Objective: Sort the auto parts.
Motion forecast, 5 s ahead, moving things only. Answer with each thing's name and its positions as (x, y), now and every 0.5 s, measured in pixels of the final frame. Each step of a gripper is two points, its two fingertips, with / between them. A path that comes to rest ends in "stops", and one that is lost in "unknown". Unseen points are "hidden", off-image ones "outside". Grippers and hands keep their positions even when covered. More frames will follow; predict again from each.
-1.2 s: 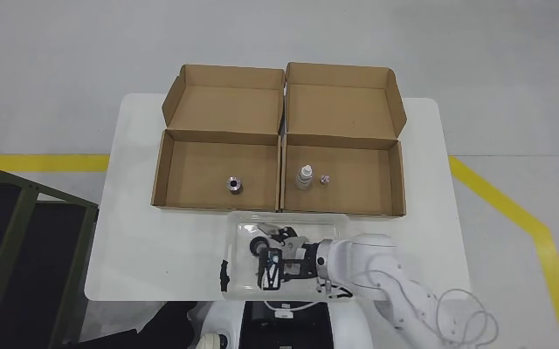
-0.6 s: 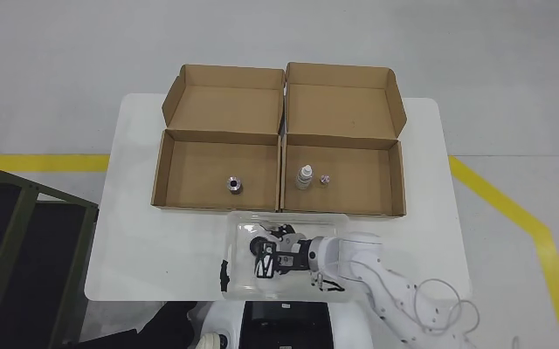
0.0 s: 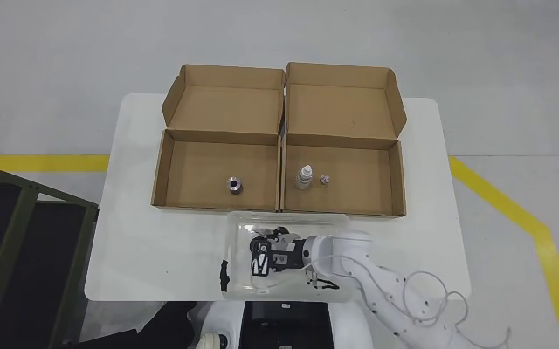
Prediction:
dark metal cylindrical sleeve: (259, 247) (258, 250) (253, 249) (259, 234) (298, 196) (336, 171) (334, 174) (305, 181) (277, 187) (258, 189) (256, 184)
robot's right gripper: (256, 264)/(260, 229) (254, 262)/(256, 237) (249, 263)/(252, 234) (253, 251)/(261, 216) (281, 211)/(295, 172) (330, 185)/(347, 146) (335, 189)/(350, 150) (285, 207)/(297, 171) (256, 213)/(265, 182) (245, 203)/(254, 177) (241, 193)/(251, 170)

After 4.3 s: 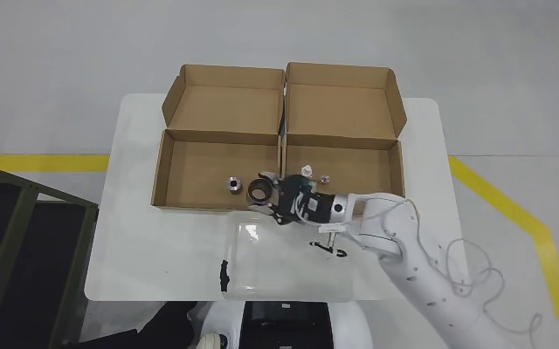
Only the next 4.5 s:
dark metal cylindrical sleeve: (259, 191) (257, 186) stops
robot's right gripper: (250, 205)/(259, 178) (241, 196)/(250, 172) (243, 188)/(253, 167) (245, 188)/(255, 168) (246, 190)/(257, 168) (240, 194)/(255, 158) (255, 206)/(282, 149) (309, 203)/(346, 152) (354, 216)/(397, 173) (393, 229)/(442, 191)

